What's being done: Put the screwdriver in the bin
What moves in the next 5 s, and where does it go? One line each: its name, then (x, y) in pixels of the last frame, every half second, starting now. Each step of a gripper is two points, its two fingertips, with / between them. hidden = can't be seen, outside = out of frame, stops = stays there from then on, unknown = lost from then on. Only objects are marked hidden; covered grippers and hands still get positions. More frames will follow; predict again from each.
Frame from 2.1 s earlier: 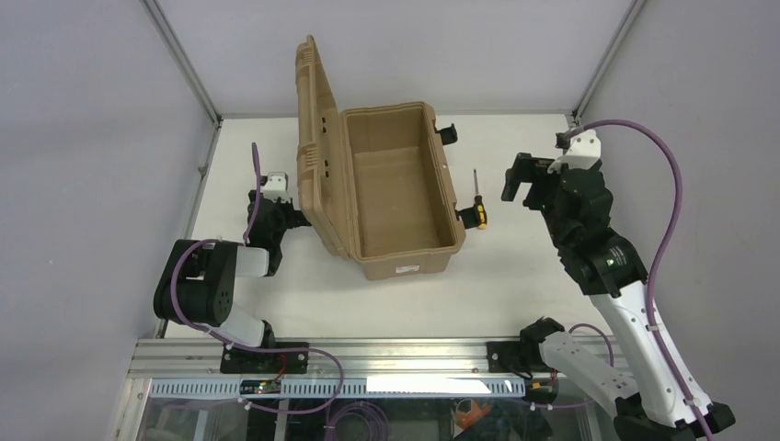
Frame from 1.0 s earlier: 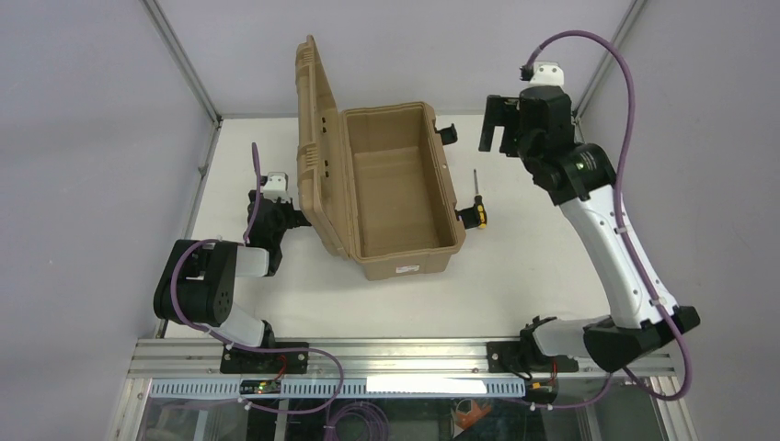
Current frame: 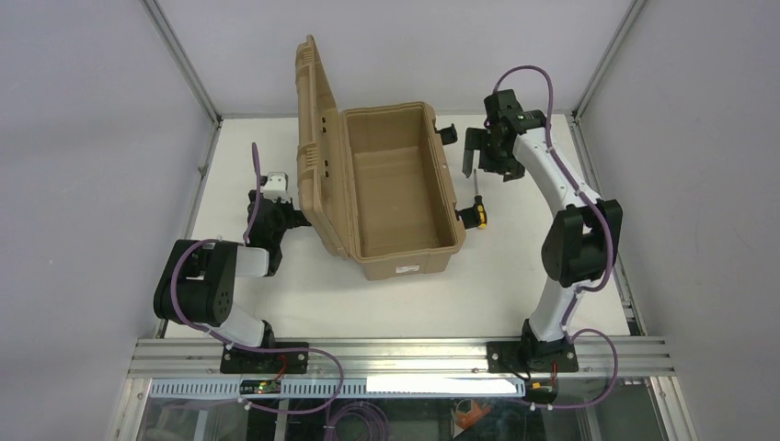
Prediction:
black and yellow screwdriver: (479, 201) (479, 201) (479, 201) (480, 201) (482, 196) (485, 184) (488, 164) (474, 144) (438, 145) (406, 176) (393, 201)
right gripper: (466, 175)/(505, 179) (462, 195)/(497, 198) (464, 204)/(492, 208) (472, 205)/(487, 207) (477, 199)/(487, 201) (481, 188)/(491, 189) (483, 170)/(494, 171) (470, 152)/(481, 153) (434, 154)/(445, 154) (402, 183)/(413, 181) (388, 205)/(399, 204)

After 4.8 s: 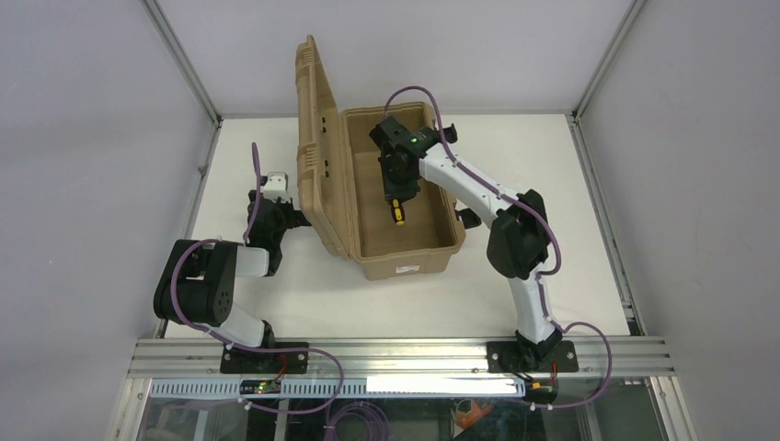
black and yellow screwdriver: (394, 194) (391, 211) stops
right gripper: (389, 199)/(400, 197) (386, 214)/(397, 213) (384, 217)/(395, 216) (380, 217)/(399, 216) (375, 212)/(406, 211) (373, 179)/(413, 176) (409, 151)/(451, 152) (461, 149)/(500, 156) (484, 173)/(520, 183) (486, 201)/(518, 210) (484, 211)/(516, 219)

